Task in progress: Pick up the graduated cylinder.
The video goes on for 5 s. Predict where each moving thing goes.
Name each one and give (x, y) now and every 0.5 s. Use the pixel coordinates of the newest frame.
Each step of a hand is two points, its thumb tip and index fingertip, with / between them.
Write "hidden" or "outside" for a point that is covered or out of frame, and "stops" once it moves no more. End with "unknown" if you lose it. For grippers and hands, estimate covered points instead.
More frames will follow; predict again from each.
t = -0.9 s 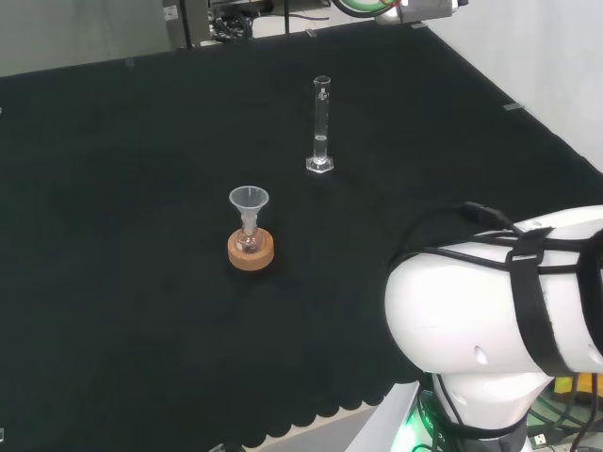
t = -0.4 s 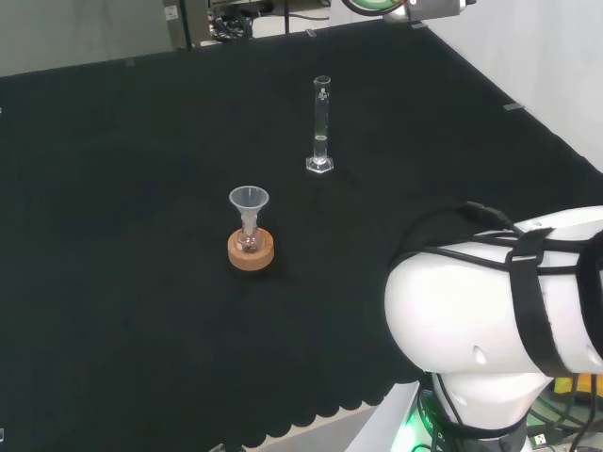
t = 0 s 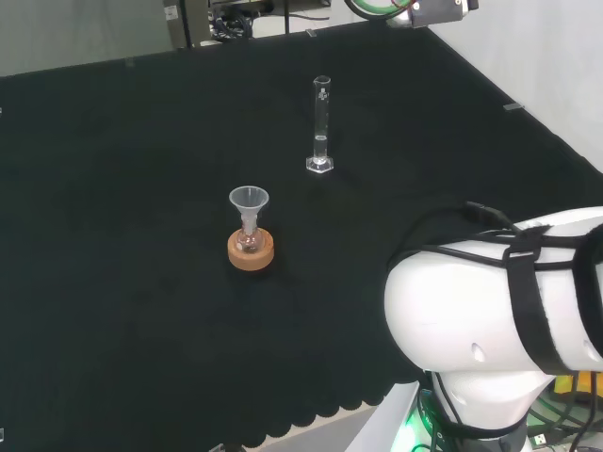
white and black robot hand: outside outside (323, 6)/(345, 0) (330, 12)/(351, 1) (338, 19)/(357, 2) (345, 25)/(363, 3) (339, 68)/(356, 39) (334, 91)/(344, 58) (337, 106)/(348, 69) (330, 113)/(336, 74) (322, 120)/(324, 79)

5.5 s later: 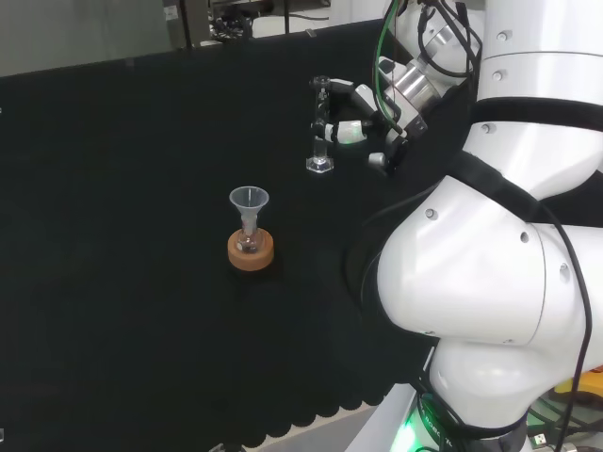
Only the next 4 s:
glass graduated cylinder: (321, 125) (321, 125) (321, 125) (321, 125) (323, 124) (324, 122) (327, 120) (330, 117) (334, 115)
white and black robot hand: (315, 127)/(313, 84) (314, 129)/(311, 90) (312, 129)/(307, 96) (311, 128)/(306, 99) (314, 126)/(308, 100) (317, 123)/(311, 101) (320, 120)/(313, 101) (321, 117)/(316, 99) (323, 115)/(320, 96)

